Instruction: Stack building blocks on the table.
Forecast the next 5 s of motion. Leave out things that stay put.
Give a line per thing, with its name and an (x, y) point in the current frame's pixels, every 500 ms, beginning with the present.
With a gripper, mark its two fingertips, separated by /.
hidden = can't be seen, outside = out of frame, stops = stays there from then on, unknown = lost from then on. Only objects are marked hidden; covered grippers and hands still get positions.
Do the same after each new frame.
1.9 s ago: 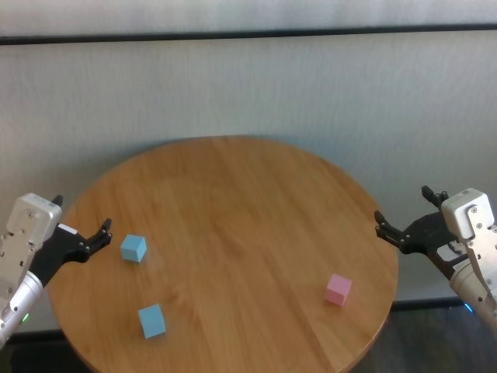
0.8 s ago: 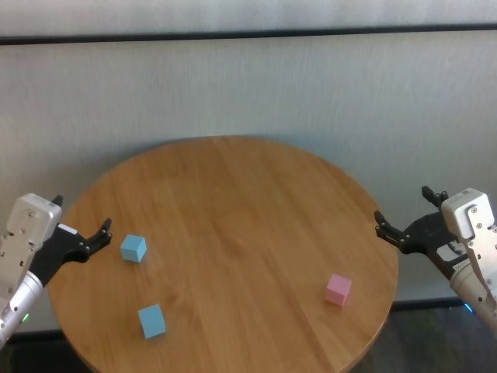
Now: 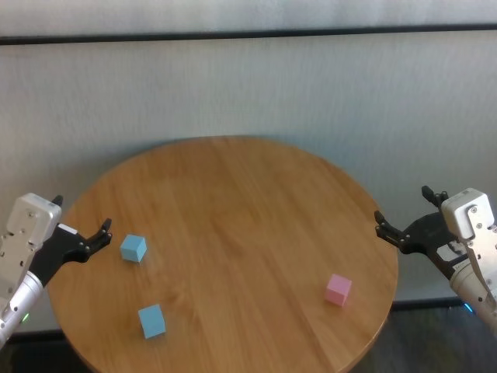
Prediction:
robot's left gripper: (62, 190)/(108, 212) (64, 191)/(109, 214) (66, 201)/(109, 227) (82, 222)/(119, 252) (101, 247)/(132, 280) (119, 269)/(142, 305) (132, 279)/(151, 318) (139, 283)/(156, 323) (145, 285)/(162, 325) (148, 286)/(165, 325) (149, 286)/(166, 325)

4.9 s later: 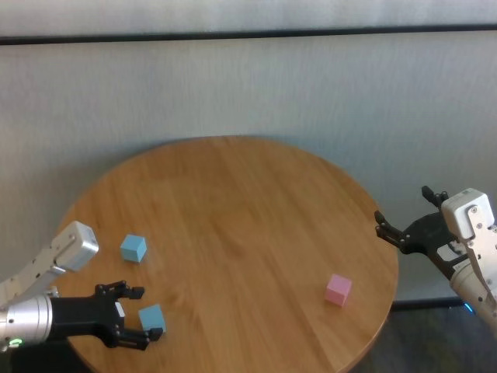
light blue cube: (152, 321) (152, 320) (152, 320) (150, 317) (149, 314) (148, 312) (162, 307) (175, 303) (189, 299) (199, 297) (208, 295)
robot's left gripper: (149, 286)/(166, 325) (149, 287)/(166, 325) (147, 288)/(165, 325) (147, 288)/(164, 325) (149, 291)/(164, 321) (152, 297)/(161, 316) (153, 297)/(160, 312) (167, 289)/(174, 304) (192, 285)/(198, 301) (206, 284)/(212, 300) (214, 283)/(219, 299)

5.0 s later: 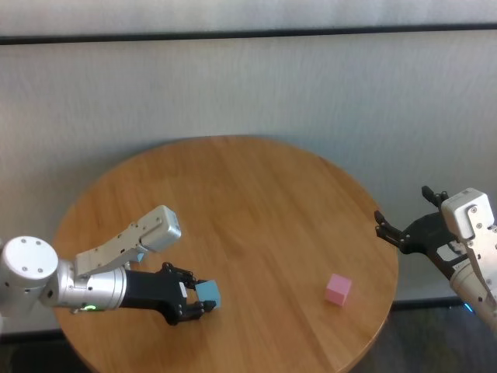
robot's left gripper: (214, 283)/(219, 299) (216, 282)/(221, 299) (214, 278)/(223, 303) (213, 272)/(226, 310) (207, 251)/(225, 288) (166, 195)/(196, 222) (126, 178)/(161, 199) (123, 183)/(157, 206) stops
robot's right gripper: (377, 210)/(420, 188) (377, 210)/(420, 188) (377, 210)/(420, 188) (377, 210)/(420, 188) (377, 210)/(420, 188) (377, 210)/(420, 188) (377, 210)/(420, 188) (373, 211)/(416, 188) (348, 223)/(387, 198) (318, 253)/(350, 225) (318, 275)/(346, 245)

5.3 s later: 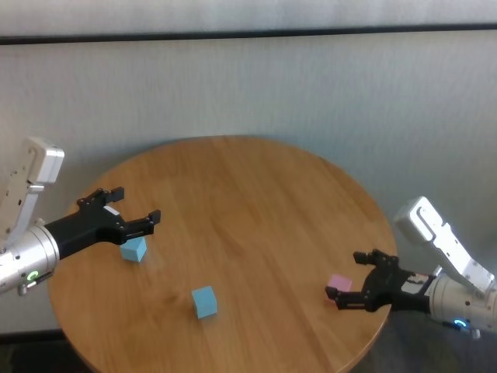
pink cube: (339, 290) (339, 290) (339, 290) (339, 290) (339, 289) (339, 289) (335, 285) (306, 274) (257, 266) (224, 274) (213, 278)
robot's right gripper: (324, 287)/(350, 257) (323, 298)/(347, 268) (321, 298)/(345, 269) (320, 296)/(345, 268) (321, 294)/(343, 269) (325, 289)/(339, 273) (323, 283)/(332, 272) (289, 270)/(297, 258) (242, 270)/(249, 256) (212, 278)/(218, 264) (199, 283)/(204, 268)

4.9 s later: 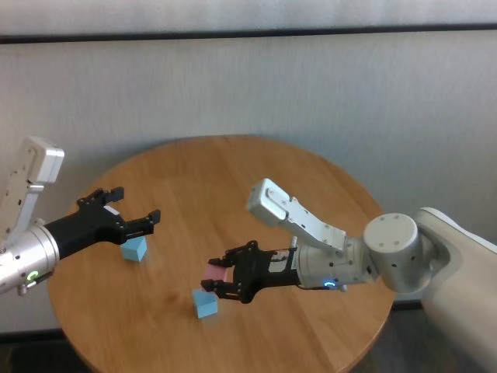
pink cube: (214, 277) (207, 281) (203, 286) stops
robot's right gripper: (201, 282)/(206, 267) (193, 287)/(199, 271) (189, 291)/(195, 276) (188, 293)/(193, 277) (189, 293)/(194, 278) (188, 294)/(195, 276) (185, 299)/(196, 267) (187, 280)/(204, 241) (214, 234)/(239, 200) (247, 204)/(278, 175) (253, 200)/(285, 172)

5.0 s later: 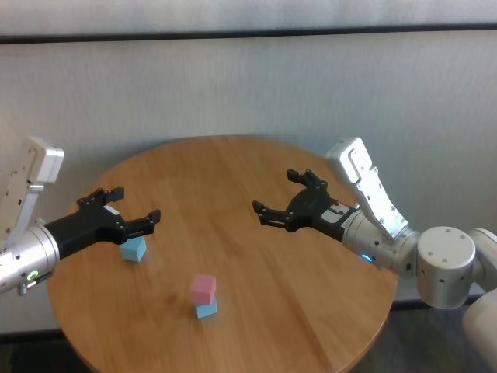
robot's left gripper: (125, 183)/(160, 206) (121, 193)/(156, 214) (113, 209)/(149, 227) (110, 215)/(147, 233) (113, 218)/(149, 235) (111, 218)/(147, 235) (109, 219)/(146, 235) (112, 222)/(148, 237) (113, 225)/(149, 240) (116, 227)/(151, 242) (119, 228)/(153, 243)

